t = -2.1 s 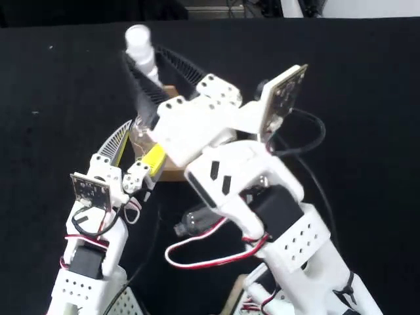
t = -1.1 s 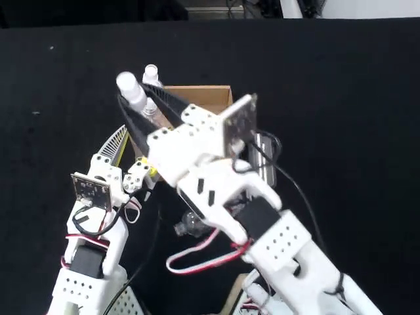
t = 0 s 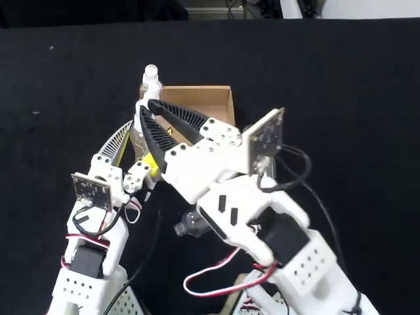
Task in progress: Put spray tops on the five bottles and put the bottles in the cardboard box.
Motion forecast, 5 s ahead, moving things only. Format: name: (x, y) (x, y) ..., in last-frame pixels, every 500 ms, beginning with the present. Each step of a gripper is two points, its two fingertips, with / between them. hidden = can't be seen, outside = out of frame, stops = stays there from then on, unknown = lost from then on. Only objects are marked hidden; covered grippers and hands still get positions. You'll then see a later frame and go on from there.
white spray top: (143, 119) (143, 120) (140, 118) (82, 120) (5, 123) hidden hidden hidden hidden hidden hidden
clear plastic bottle: (146, 142) (145, 142) (143, 141) (90, 140) (18, 138) hidden hidden hidden hidden hidden hidden
left gripper: (133, 120)/(171, 130) (131, 120)/(170, 129) (128, 119)/(167, 127) (73, 125)/(109, 121) (0, 131)/(25, 111) (0, 126)/(0, 104) (0, 127)/(0, 106) (0, 164)/(0, 134) (0, 194)/(0, 156) (0, 194)/(0, 156) (0, 197)/(0, 161)
right gripper: (141, 106)/(150, 100) (191, 105)/(198, 99) (224, 129)/(232, 127) (227, 132)/(233, 130) (222, 135)/(230, 134) stops

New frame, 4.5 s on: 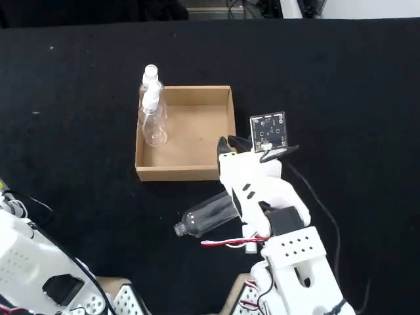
left gripper: (0, 194)/(0, 156) (0, 197)/(0, 161) (0, 197)/(1, 156) (0, 197)/(1, 152) (0, 199)/(0, 155) (0, 203)/(0, 161) (0, 207)/(0, 167) (0, 207)/(0, 167) (0, 204)/(0, 166) (0, 190)/(0, 157) (0, 153)/(13, 129)
right gripper: (222, 137)/(229, 136) (222, 137)/(229, 136) (222, 137)/(229, 136) (222, 137)/(229, 136) (222, 137)/(229, 136) (222, 137)/(229, 136) (222, 137)/(229, 136) (222, 137)/(229, 136) (222, 137)/(229, 136) (224, 135)/(231, 134) (229, 131)/(235, 130)

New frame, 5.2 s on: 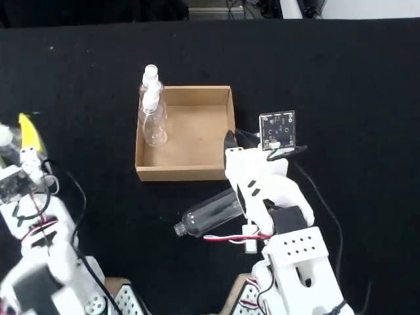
white spray top: (3, 136) (57, 130) (102, 128) (124, 129) (128, 125) (135, 118) stops
clear plastic bottle: (18, 145) (73, 142) (118, 142) (137, 145) (140, 143) (145, 140) (147, 140) (149, 138) (146, 136) stops
left gripper: (0, 134)/(21, 114) (48, 124)/(85, 113) (93, 120)/(138, 117) (117, 123)/(162, 123) (122, 119)/(164, 120) (129, 115)/(168, 117) (133, 115)/(171, 117) (133, 112)/(171, 114) (129, 110)/(167, 112) (129, 112)/(165, 115) (131, 115)/(166, 118)

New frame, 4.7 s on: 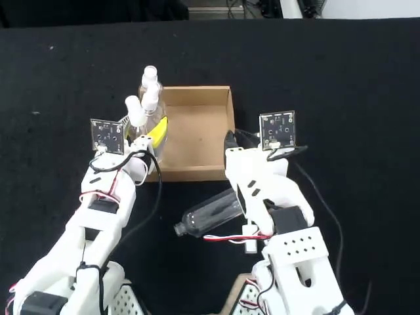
white spray top: (136, 114) (136, 116) (136, 118) (136, 120) (137, 120) (139, 121) (142, 124) (143, 128) stops
clear plastic bottle: (145, 137) (145, 139) (145, 141) (145, 143) (145, 143) (146, 144) (147, 145) stops
left gripper: (131, 114)/(166, 117) (131, 115)/(166, 119) (131, 117)/(165, 121) (131, 119)/(165, 123) (132, 119)/(165, 124) (133, 119)/(170, 126) (133, 119)/(178, 128) (131, 119)/(175, 128) (118, 119)/(163, 128) (124, 131)/(169, 142) (121, 146)/(165, 156)

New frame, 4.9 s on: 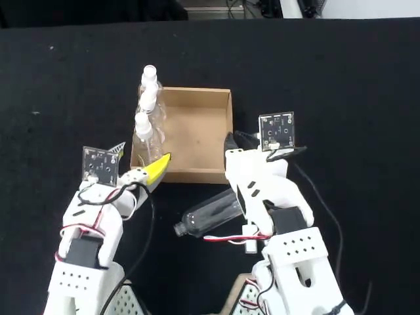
white spray top: (249, 231) (249, 231) (249, 231) (249, 231) (249, 231) (251, 231) (256, 231) (262, 235) (268, 241) (272, 244) (274, 243)
white spray top: (266, 242) (266, 242) (266, 242) (266, 242) hidden hidden hidden hidden (277, 227) stops
left gripper: (125, 142)/(170, 154) (108, 155)/(153, 161) (91, 163)/(136, 164) (82, 160)/(126, 157) (81, 160)/(126, 156) (80, 158)/(125, 155) (80, 156)/(125, 152) (77, 155)/(122, 151) (74, 156)/(120, 151) stops
right gripper: (230, 133)/(236, 131) (233, 135)/(241, 132) (236, 150)/(246, 145) (239, 186)/(254, 178) (245, 207)/(261, 199) (251, 225)/(269, 216) (259, 234)/(277, 226) (270, 238)/(287, 229) (282, 240)/(299, 230) (288, 245)/(305, 232) (290, 249)/(307, 235)

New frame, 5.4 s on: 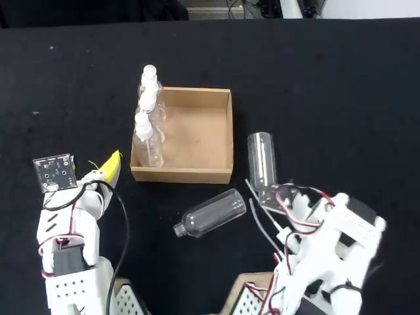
white spray top: (273, 243) (267, 252) (269, 250) (270, 247) (270, 247) hidden hidden (270, 247) hidden hidden hidden
white spray top: (278, 228) (278, 228) (290, 216) (302, 205) (261, 159) (174, 217) (147, 213) (125, 209) (129, 207) stops
left gripper: (73, 156)/(118, 151) (73, 156)/(118, 151) (73, 156)/(118, 151) (73, 156)/(118, 151) (58, 159)/(103, 150) (35, 170)/(77, 148) (29, 173)/(68, 149) (24, 176)/(62, 149) stops
right gripper: (290, 249)/(306, 236) (286, 248)/(299, 238) (300, 240)/(312, 229) (313, 232)/(325, 221) (274, 188)/(287, 178) (197, 236)/(203, 223) (166, 230)/(173, 215) (156, 222)/(163, 206) (217, 214)/(227, 198) (233, 228)/(245, 214) (249, 241)/(264, 230)

